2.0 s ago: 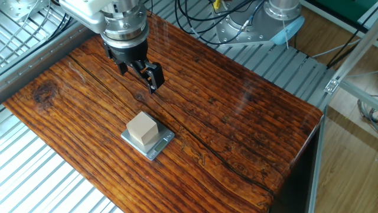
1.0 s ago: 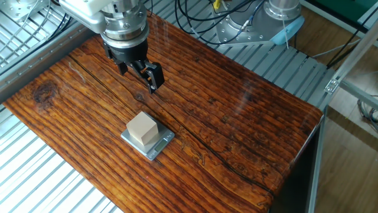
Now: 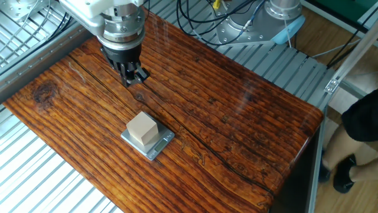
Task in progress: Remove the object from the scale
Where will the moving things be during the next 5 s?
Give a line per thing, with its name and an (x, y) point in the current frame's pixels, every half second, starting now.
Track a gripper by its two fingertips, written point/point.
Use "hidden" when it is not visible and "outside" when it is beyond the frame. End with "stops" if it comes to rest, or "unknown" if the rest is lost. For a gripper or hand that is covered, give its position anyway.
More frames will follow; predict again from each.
gripper: (127, 82)/(127, 81) (131, 88)/(131, 88) (139, 95)/(138, 95) (147, 100)/(146, 100) (152, 102)/(134, 93) (146, 126)/(126, 115) (151, 132)/(125, 115) (150, 131)/(129, 113) (150, 134)/(132, 115) (150, 133)/(134, 116) (149, 133)/(134, 119)

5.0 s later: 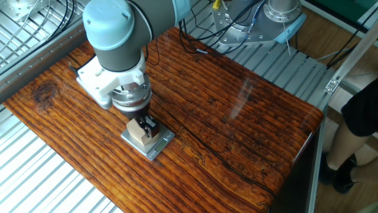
wooden cube: (142, 128) (142, 128) (143, 127) (148, 132) (164, 146) (174, 159) (177, 160) stops
gripper: (149, 133)/(134, 119) (146, 132)/(136, 122) (147, 130)/(137, 122) (154, 135)/(144, 127) (167, 145)/(157, 136) (178, 159)/(169, 149) (183, 161)/(173, 153) (180, 158)/(170, 150) (183, 159)/(172, 150) (185, 162)/(173, 152) (184, 162)/(172, 151)

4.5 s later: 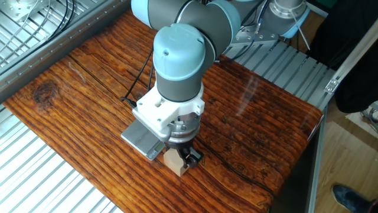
gripper: (185, 162)/(173, 152) (185, 162)/(172, 150) (185, 162)/(171, 148) (185, 162)/(170, 148) (185, 162)/(170, 148) (185, 162)/(170, 149) (186, 163)/(171, 149) (186, 163)/(170, 149) (187, 163)/(170, 149) (188, 163)/(168, 147) (191, 163)/(169, 146)

